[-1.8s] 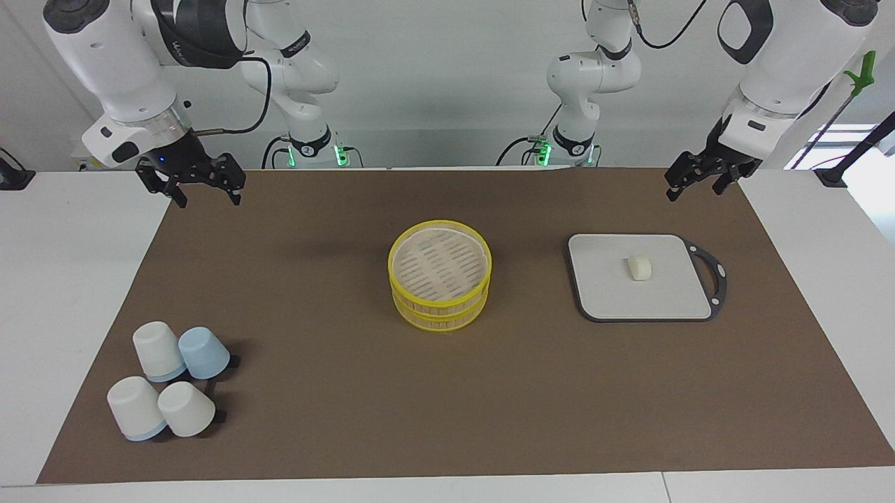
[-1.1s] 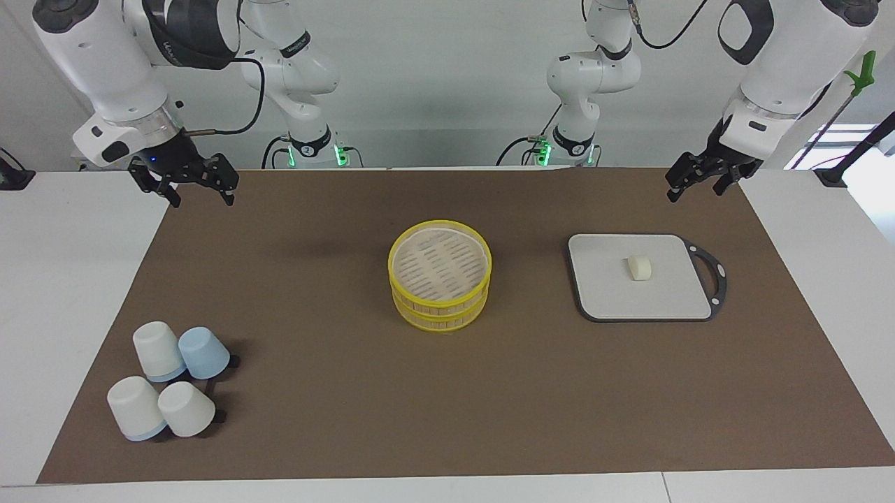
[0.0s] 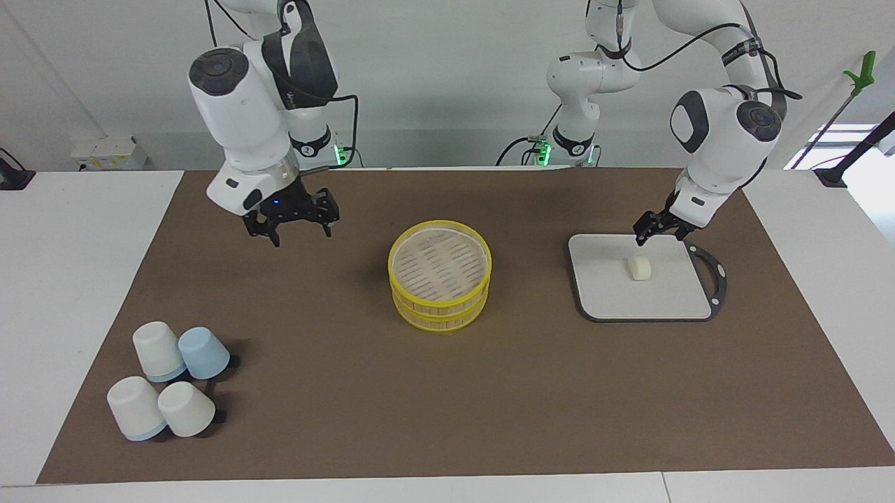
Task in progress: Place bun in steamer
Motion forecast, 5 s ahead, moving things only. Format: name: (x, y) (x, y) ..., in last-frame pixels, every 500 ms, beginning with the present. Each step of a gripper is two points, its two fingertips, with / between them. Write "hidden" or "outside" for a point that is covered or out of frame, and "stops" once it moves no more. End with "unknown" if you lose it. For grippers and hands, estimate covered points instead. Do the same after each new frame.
white bun: (639, 267) (639, 267) (639, 267) (639, 267) (639, 267) (639, 267) (645, 269) (656, 267) (648, 266) (553, 258) (481, 258)
yellow-rimmed woven steamer lid: (439, 267) (439, 267) (439, 267) (439, 267) (439, 267) (439, 267) (438, 267) (419, 271) (390, 272) (317, 272) (284, 287)
robot's left gripper: (640, 244)/(676, 239) (629, 259)/(663, 256) (625, 266)/(659, 263) (624, 272)/(652, 269) (627, 272)/(648, 270) (630, 272)/(647, 270) (639, 271)/(654, 270) (644, 271)/(660, 269) (628, 271)/(645, 267) (539, 262)/(556, 257) (449, 252)/(466, 246)
robot's right gripper: (286, 245)/(333, 236) (373, 259)/(417, 253) (420, 260)/(463, 257) (450, 253)/(491, 253) (469, 254)/(510, 254) (477, 263)/(507, 263) (488, 268)/(492, 268) (470, 269)/(474, 269) (423, 259)/(427, 258) (382, 261)/(386, 261) (337, 276)/(342, 276)

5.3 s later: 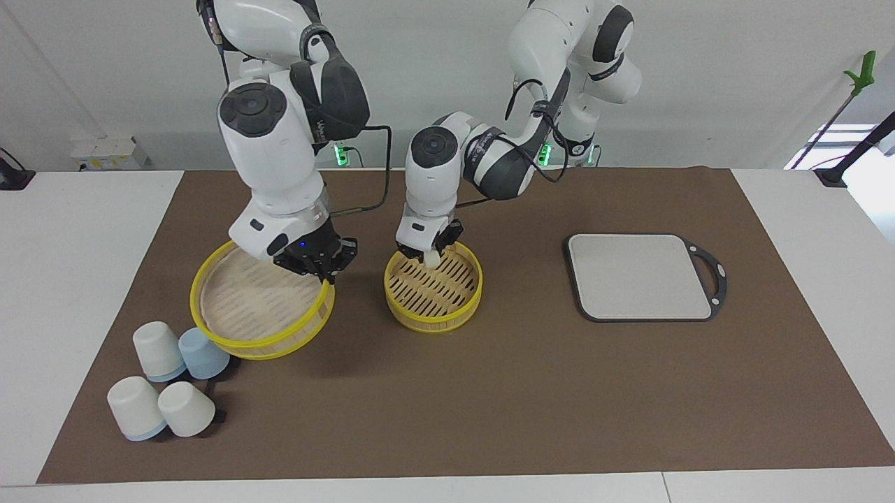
white bun: (432, 257) (436, 274) (436, 278) (434, 277) (434, 277) hidden hidden hidden hidden hidden hidden
yellow-rimmed woven steamer lid: (262, 298) (248, 302) (249, 303) (250, 302) (257, 307) (312, 287) (401, 257) (427, 264) (430, 269) stops
robot's left gripper: (420, 262)/(436, 256) (425, 281)/(441, 275) (423, 284)/(441, 277) (421, 286)/(455, 271) (493, 273)/(527, 251) (634, 241)/(670, 223) (672, 214)/(710, 202) (676, 208)/(716, 198) (685, 198)/(726, 191) stops
robot's right gripper: (327, 281)/(331, 280) (310, 284)/(314, 283) (312, 286)/(316, 285) (312, 287)/(316, 286) (315, 289)/(320, 288) (405, 265)/(409, 265) (472, 257)/(476, 257) (483, 267)/(487, 267) stops

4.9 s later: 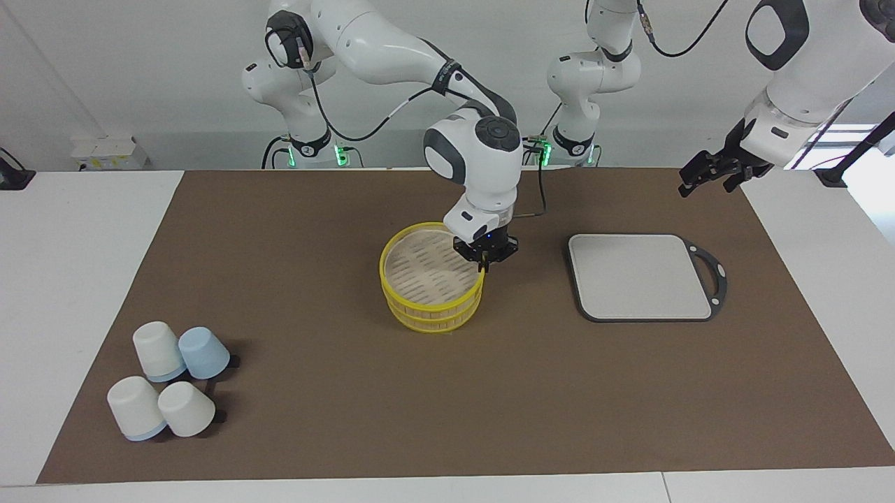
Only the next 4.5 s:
robot's right gripper: (482, 270)/(485, 270) (482, 269)/(486, 269) (478, 269)/(486, 269) (449, 259)/(490, 260) (321, 254)/(371, 249) (227, 234)/(279, 231) (197, 227)/(247, 225) (195, 227)/(246, 225) (205, 223)/(254, 220) (205, 223)/(254, 220)

